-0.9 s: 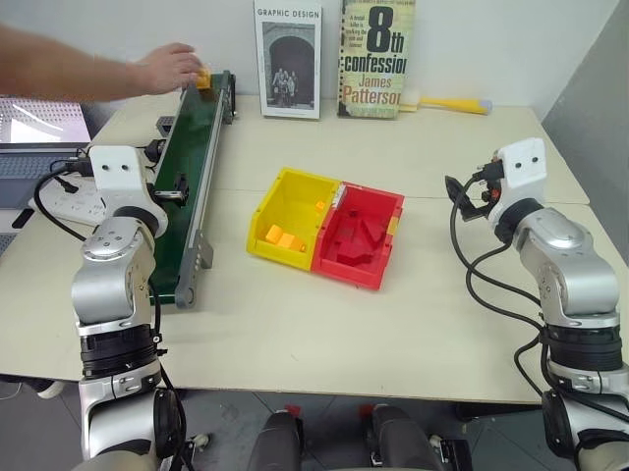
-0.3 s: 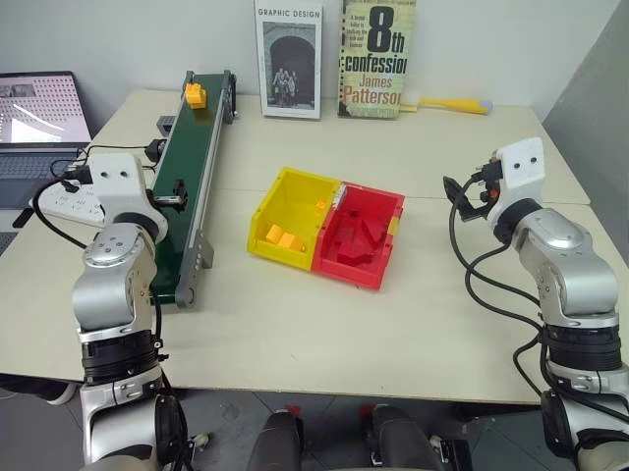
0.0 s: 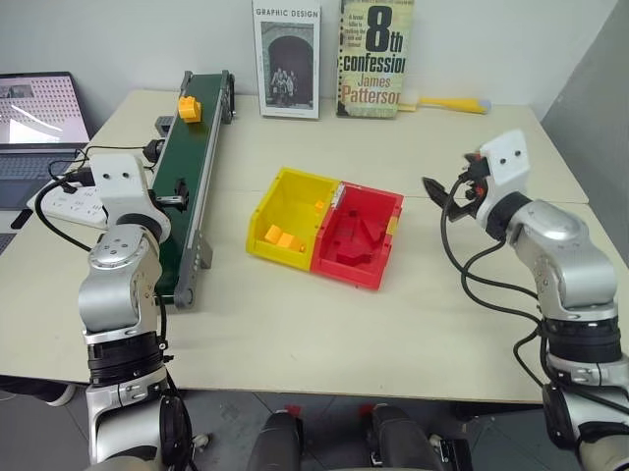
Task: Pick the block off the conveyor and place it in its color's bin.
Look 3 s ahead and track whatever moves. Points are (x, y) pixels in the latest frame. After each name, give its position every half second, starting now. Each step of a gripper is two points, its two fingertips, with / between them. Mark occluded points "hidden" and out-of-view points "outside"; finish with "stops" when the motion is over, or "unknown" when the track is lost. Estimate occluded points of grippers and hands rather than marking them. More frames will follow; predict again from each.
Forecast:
yellow-orange toy block: (190, 109) (184, 130) (177, 153) (167, 180) (177, 178) (255, 200) (297, 222)
left gripper: (182, 180)/(132, 180) (180, 169)/(132, 171) (183, 171)/(136, 173) (177, 174)/(151, 175) (184, 170)/(161, 171) (268, 192)/(249, 184) (309, 205)/(288, 190)
right gripper: (423, 178)/(464, 156) (366, 195)/(380, 148) (361, 201)/(375, 153) (360, 202)/(375, 155) (365, 197)/(383, 149) (378, 232)/(394, 178) (385, 248)/(401, 192)

